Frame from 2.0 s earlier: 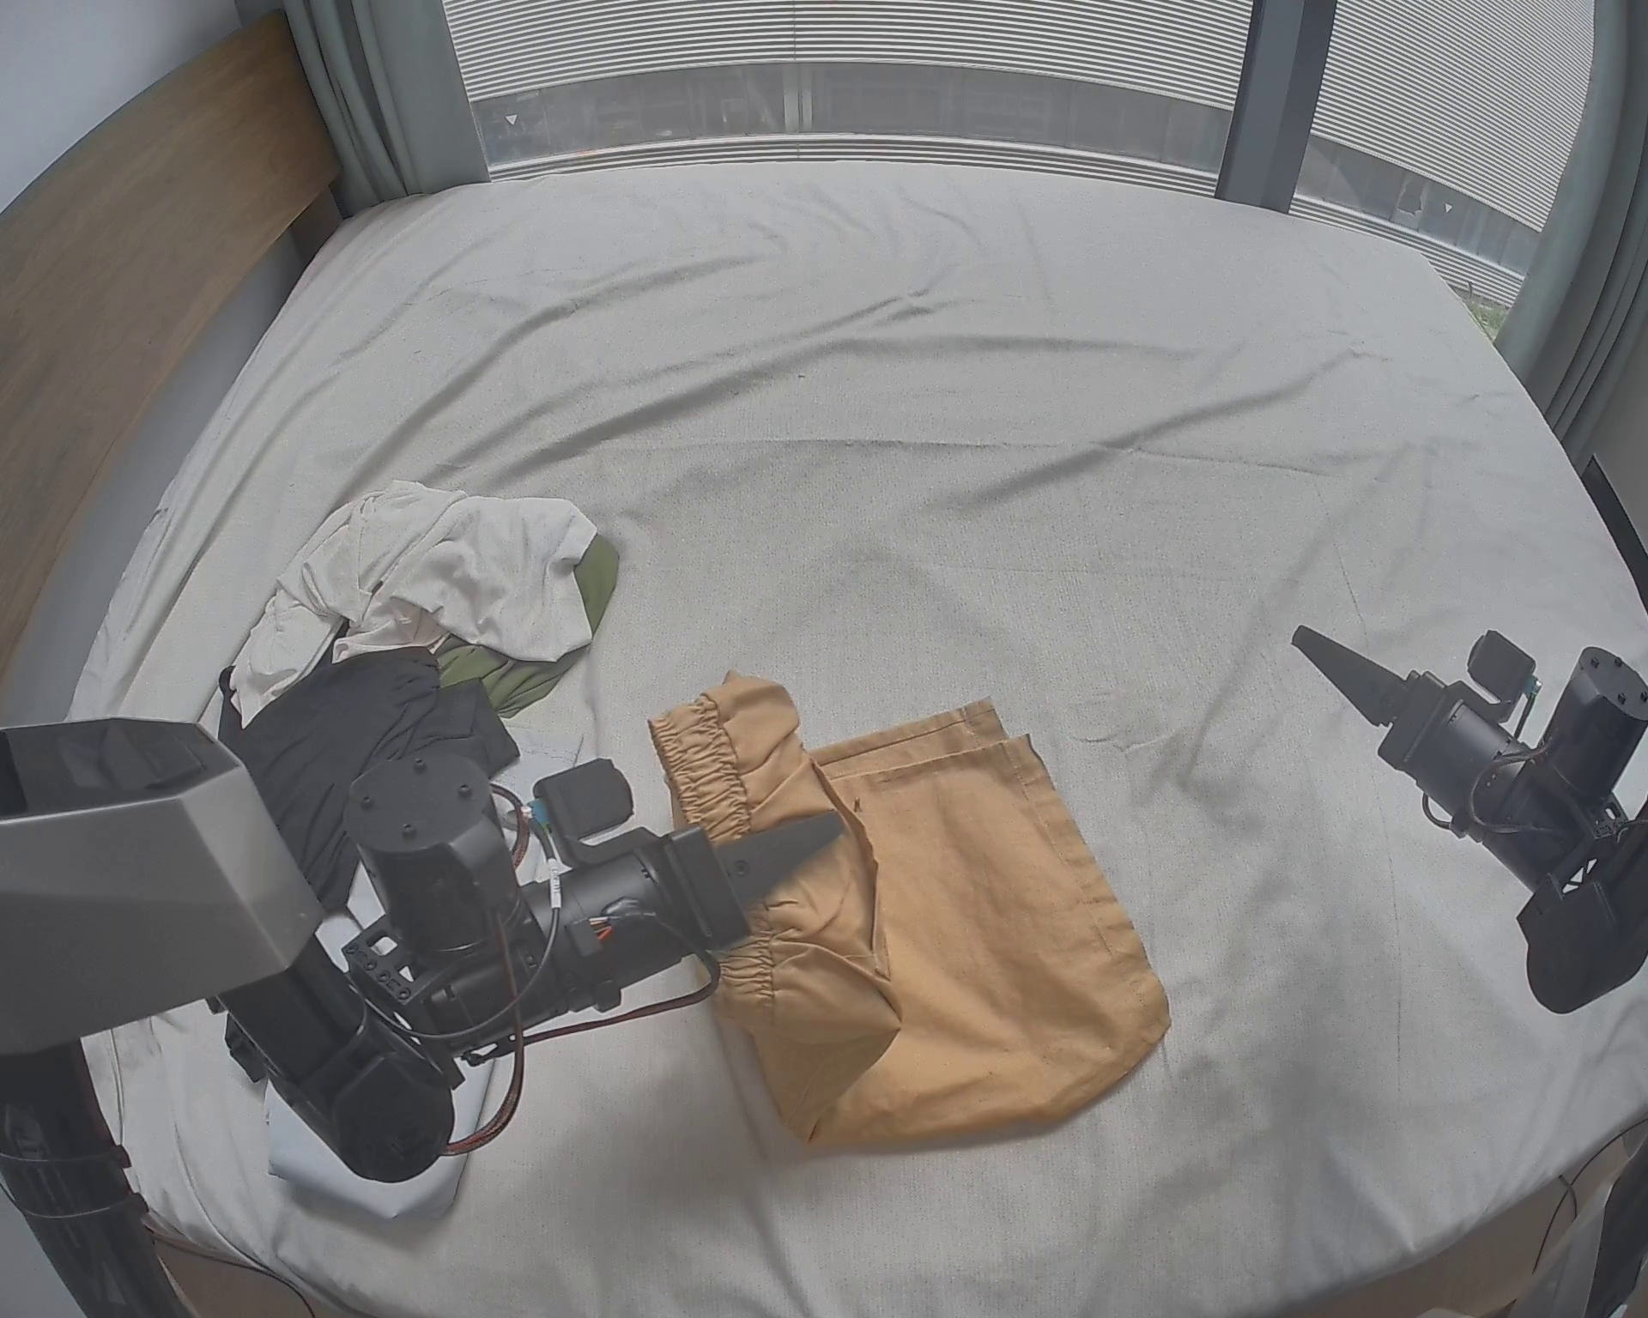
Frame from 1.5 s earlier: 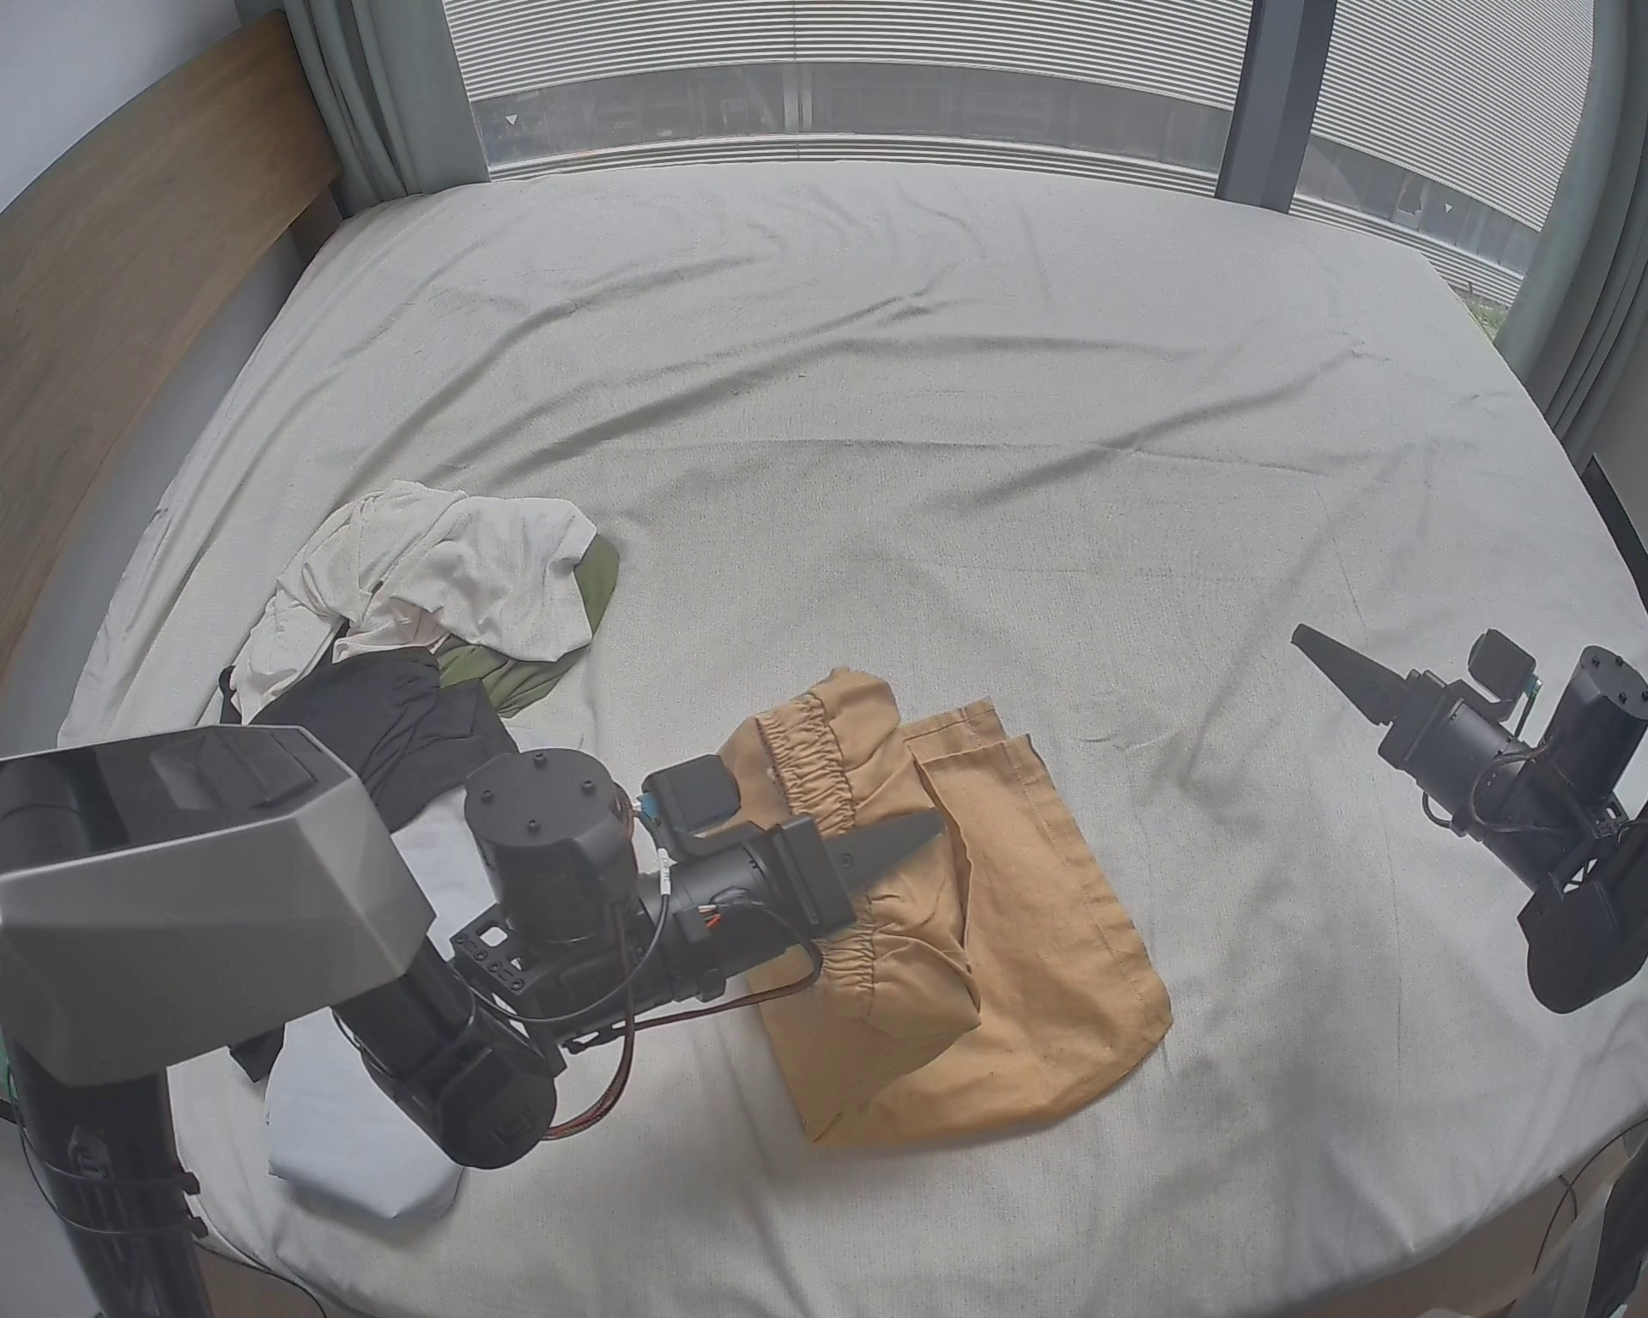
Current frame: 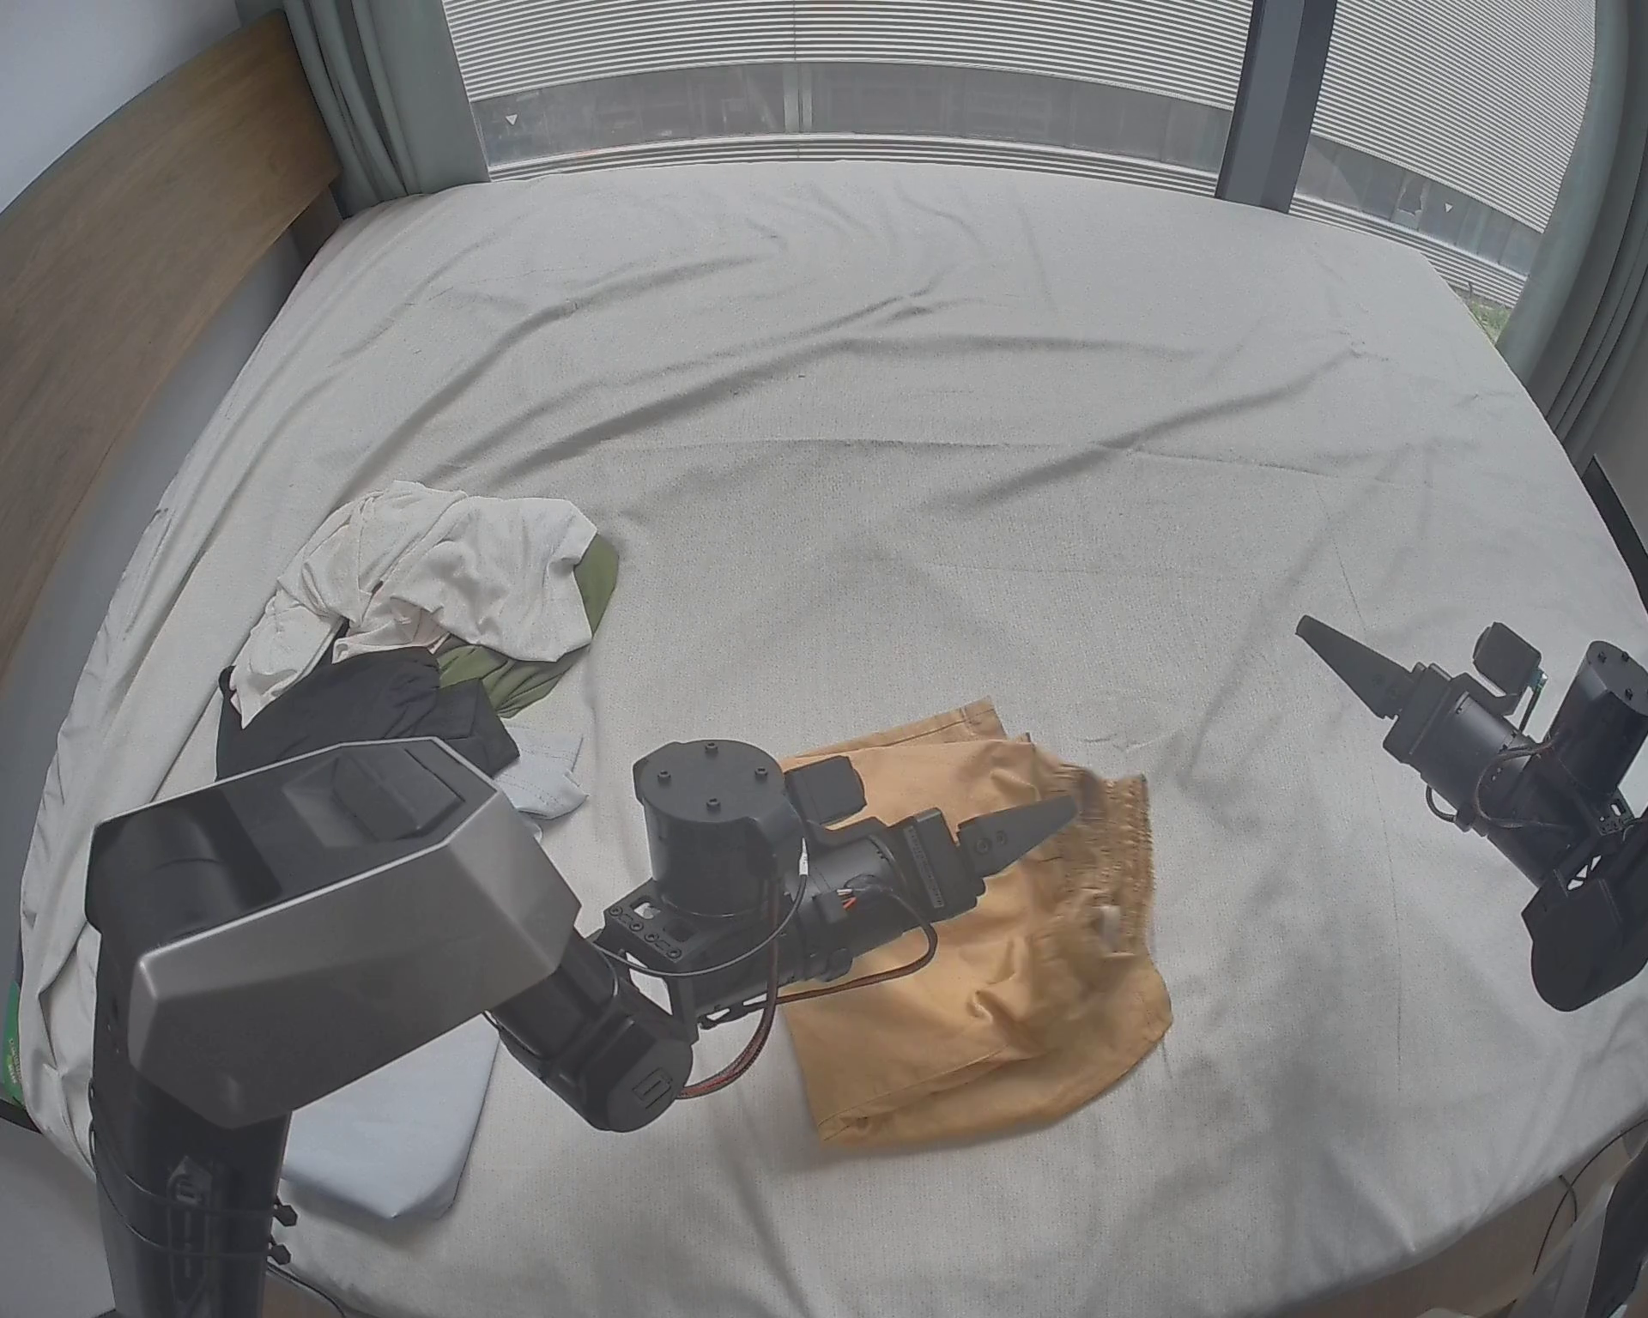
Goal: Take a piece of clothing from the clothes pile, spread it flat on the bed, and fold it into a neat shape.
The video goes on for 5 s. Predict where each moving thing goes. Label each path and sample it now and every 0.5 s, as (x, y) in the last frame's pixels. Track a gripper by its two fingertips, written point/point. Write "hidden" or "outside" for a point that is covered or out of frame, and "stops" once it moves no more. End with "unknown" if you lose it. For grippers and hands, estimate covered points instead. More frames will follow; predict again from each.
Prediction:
robot's left gripper: (976, 840)/(1068, 805) (922, 888)/(1020, 857) (796, 903)/(897, 893) (686, 913)/(784, 929) (676, 926)/(772, 938) (680, 933)/(776, 943) stops
robot's right gripper: (1307, 619)/(1350, 647) (1274, 670)/(1318, 692) (1120, 867)/(1171, 864) (1059, 1017)/(1121, 1001) (1066, 1047)/(1135, 1030) (1134, 980)/(1199, 976) (1098, 998)/(1164, 993) (1046, 995)/(1112, 988) (1020, 977)/(1080, 986) (1034, 988)/(1054, 991) (1041, 983)/(1052, 984)

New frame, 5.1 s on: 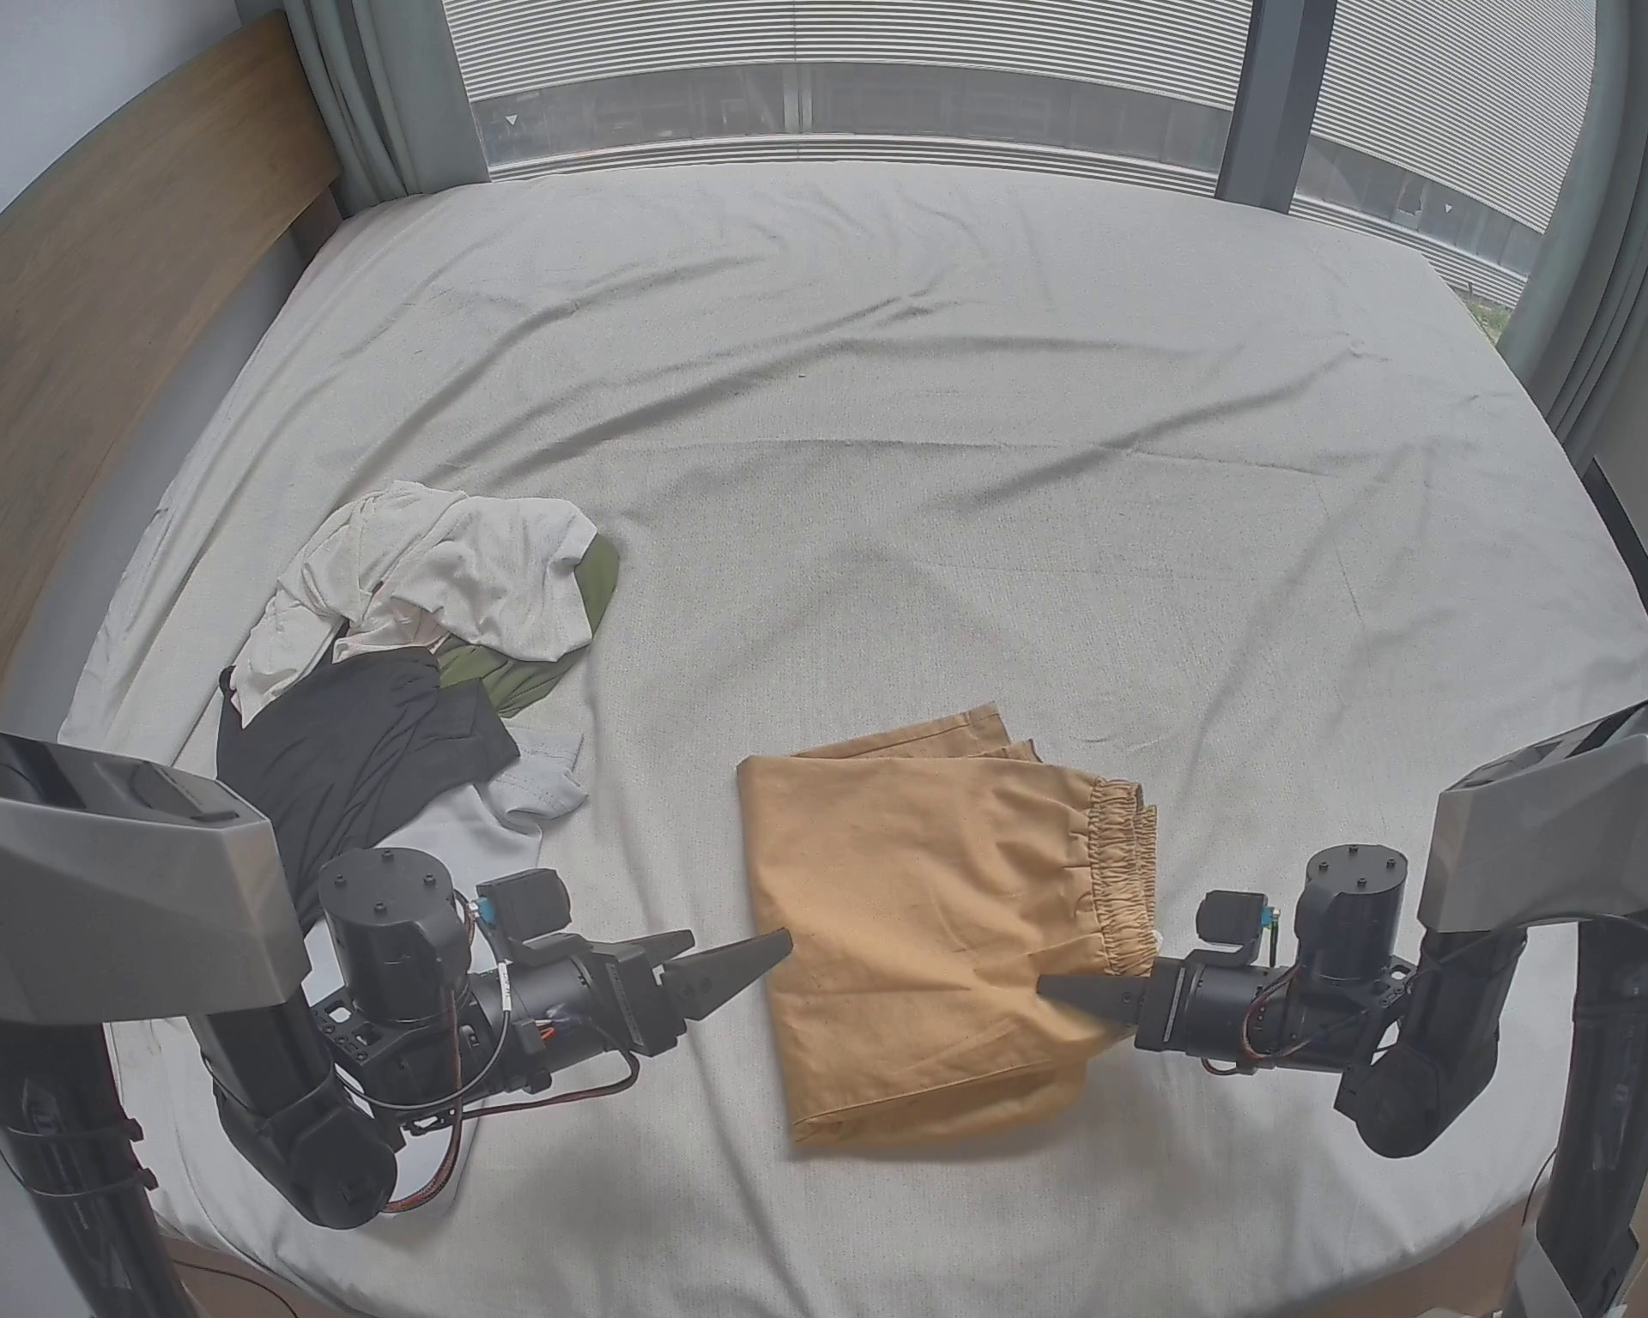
tan trousers: (940, 932) (953, 882) (981, 792) (1020, 674) (1048, 537) (1058, 458) (1047, 513) (1048, 579) (1059, 603) stops
robot's left gripper: (689, 932)/(783, 937) (687, 914)/(780, 915) (688, 913)/(780, 915) (688, 913)/(781, 915) (689, 914)/(782, 915) (693, 918)/(785, 918) (698, 923)/(789, 923) (699, 923)/(791, 923) (699, 921)/(790, 920) (697, 912)/(788, 908) (678, 869)/(764, 868)
robot's right gripper: (1044, 974)/(1054, 975) (1053, 864)/(1060, 865) (1066, 698)/(1070, 704) (1100, 566)/(1103, 576) (1127, 422)/(1131, 436) (1131, 338)/(1135, 352) (1107, 479)/(1112, 492) (1143, 589)/(1150, 600) (1116, 618)/(1152, 672) (1188, 682)/(1225, 733) (1307, 635)/(1326, 686)

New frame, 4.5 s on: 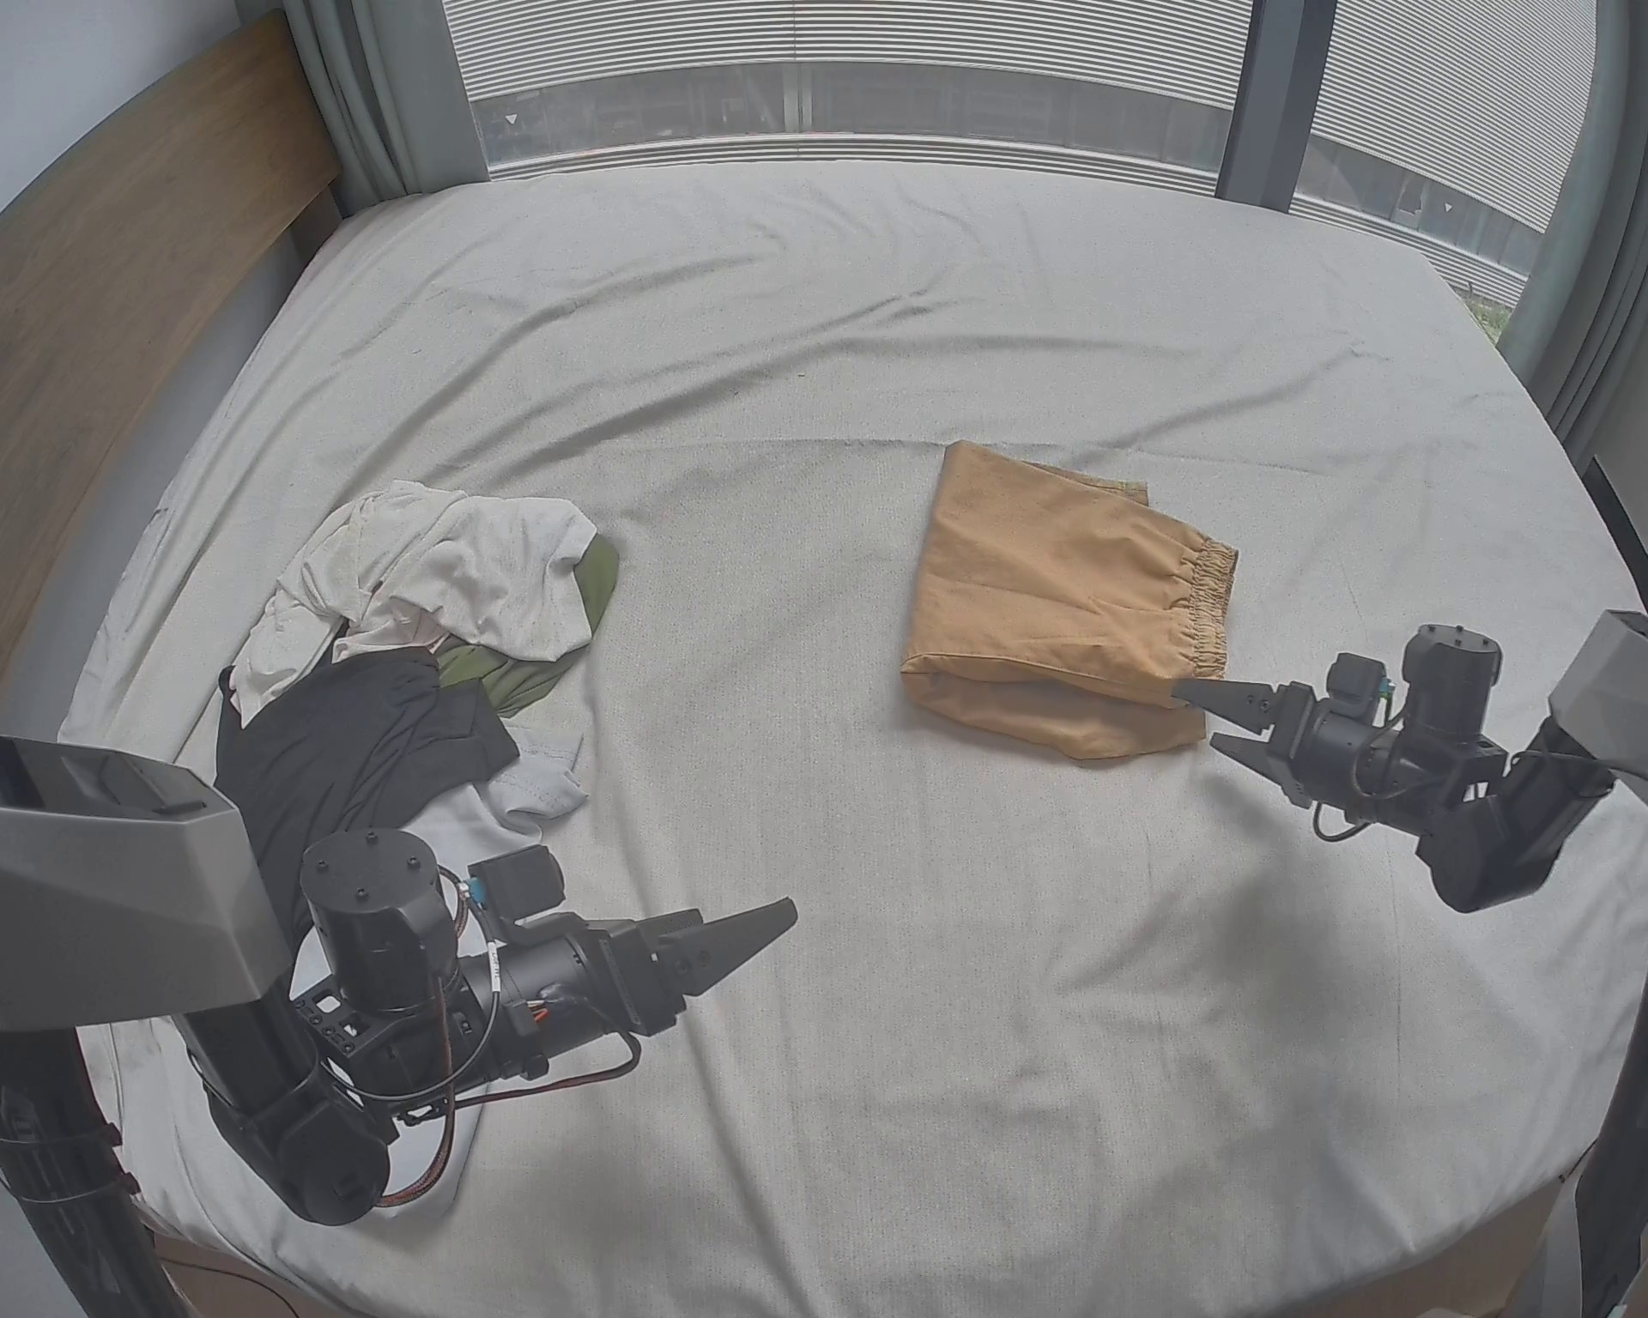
robot's left gripper: (697, 912)/(788, 908) (678, 869)/(764, 868) (533, 871)/(578, 912) (405, 998)/(440, 1134) (270, 1087)/(303, 1232) (211, 1139)/(256, 1291) (202, 1170)/outside (177, 1146)/(247, 1264) (93, 1097)/(193, 1177) (65, 1098)/(178, 1158) (72, 1101)/(189, 1168)
robot's right gripper: (1188, 682)/(1225, 733) (1307, 635)/(1326, 686) (1437, 850)/(1405, 845) (1581, 1082)/(1523, 979) outside/(1614, 1035) (1617, 1214)/(1619, 1068) (1620, 1160)/(1630, 1040) (1523, 1162)/(1585, 1066) (1559, 1094)/(1646, 1030) stops

